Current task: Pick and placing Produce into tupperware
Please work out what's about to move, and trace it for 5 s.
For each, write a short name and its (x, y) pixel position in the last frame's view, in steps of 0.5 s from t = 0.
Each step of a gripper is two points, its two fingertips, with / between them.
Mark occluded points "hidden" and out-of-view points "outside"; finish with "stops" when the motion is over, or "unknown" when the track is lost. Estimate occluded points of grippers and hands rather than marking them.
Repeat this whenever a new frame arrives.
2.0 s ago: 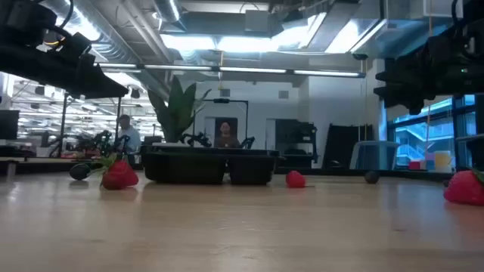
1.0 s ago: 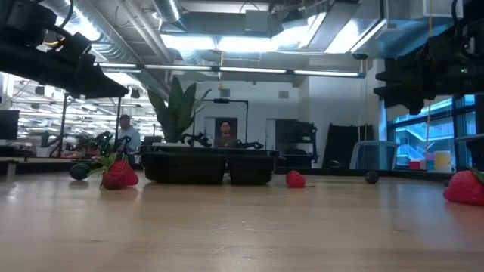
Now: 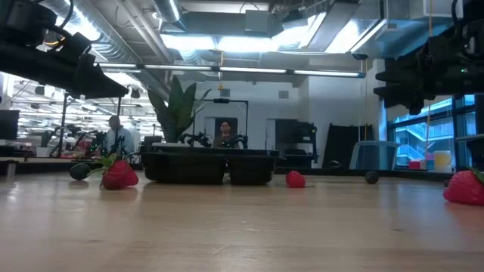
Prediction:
robot's left gripper: (125, 95)/(128, 93) (125, 96)/(128, 93) (125, 95)/(128, 93) (125, 95)/(128, 93) (125, 95)/(128, 93) (125, 95)/(128, 93) (125, 95)/(128, 93) (125, 95)/(128, 92) (134, 39)/(127, 33) (161, 67)/(157, 62) (168, 49)/(165, 44)
robot's right gripper: (375, 78)/(373, 91) (375, 78)/(373, 91) (375, 78)/(373, 91) (375, 78)/(373, 91) (375, 78)/(373, 91) (375, 76)/(373, 91) (376, 74)/(373, 90) (376, 76)/(373, 92) (375, 78)/(373, 93) (383, 66)/(374, 80) (382, 33)/(375, 45)

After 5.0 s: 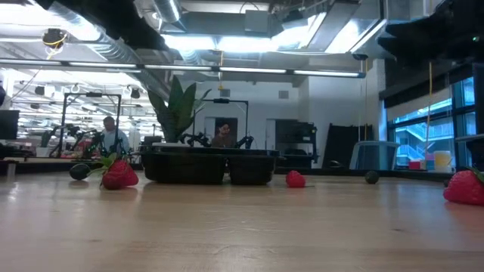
robot's left gripper: (168, 49)/(165, 44) (168, 49)/(165, 43) (168, 49)/(165, 44) (167, 50)/(165, 43) (166, 52)/(164, 45) (164, 55)/(155, 41) (150, 83)/(138, 76) (128, 125)/(117, 122) (119, 152)/(110, 154) (117, 167)/(107, 172) (116, 168)/(108, 172)
robot's right gripper: (382, 33)/(375, 45) (362, 67)/(360, 76) (353, 79)/(354, 86) (353, 77)/(353, 85) (355, 85)/(354, 93) stops

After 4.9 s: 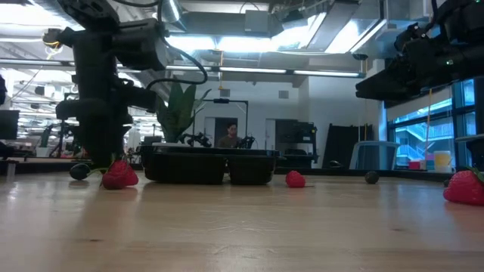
small red strawberry: (113, 169) (113, 169) (113, 169) (114, 167) (125, 150) (171, 118) (190, 134) hidden hidden hidden hidden
robot's left gripper: (115, 168)/(107, 172) (115, 179)/(106, 185) (115, 179)/(106, 185) (111, 181)/(106, 184) (114, 154)/(109, 156) (182, 114)/(178, 114) (189, 149)/(185, 150) (185, 169)/(181, 171) (187, 168)/(183, 170) (180, 168)/(175, 171) (161, 154)/(155, 156)

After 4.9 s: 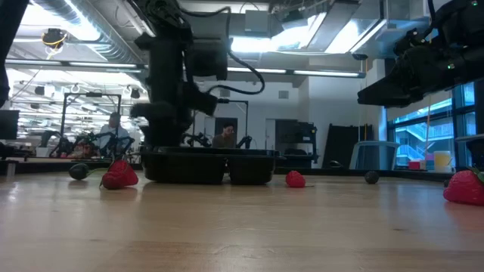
robot's left gripper: (171, 163)/(164, 167) (153, 115)/(144, 108) (138, 122)/(120, 116) (143, 120)/(125, 117) (131, 148)/(107, 150) (143, 144)/(116, 150) (137, 169)/(102, 181) (138, 167)/(107, 180) (135, 170)/(105, 182) (135, 171)/(108, 182) (131, 176)/(106, 187)

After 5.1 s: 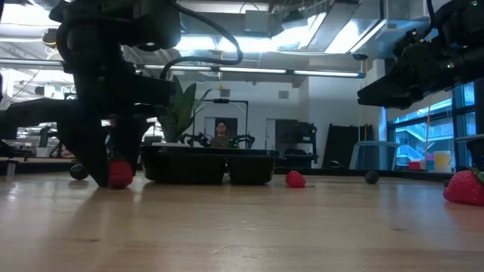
large red strawberry: (117, 172) (112, 168) (134, 131) (170, 133) (191, 134) hidden hidden hidden hidden hidden hidden
robot's left gripper: (130, 177)/(107, 186) (118, 171)/(102, 177) (142, 136)/(129, 140) (187, 136)/(179, 139) (198, 145)/(193, 148) (200, 163)/(195, 167) (201, 163)/(196, 167) (201, 163)/(196, 167) (201, 163)/(197, 167) (200, 161)/(196, 165) (197, 149)/(192, 152)

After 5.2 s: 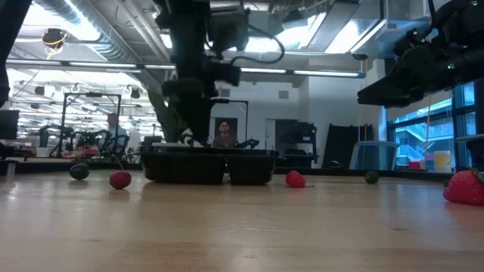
robot's left gripper: (205, 136)/(200, 139) (194, 103)/(188, 102) (177, 73)/(166, 59) (134, 121)/(111, 117) (123, 149)/(96, 155) (124, 158)/(100, 166) (125, 159)/(107, 165) (123, 163)/(104, 170) (124, 171)/(105, 178) (126, 171)/(111, 178) (123, 173)/(114, 176)

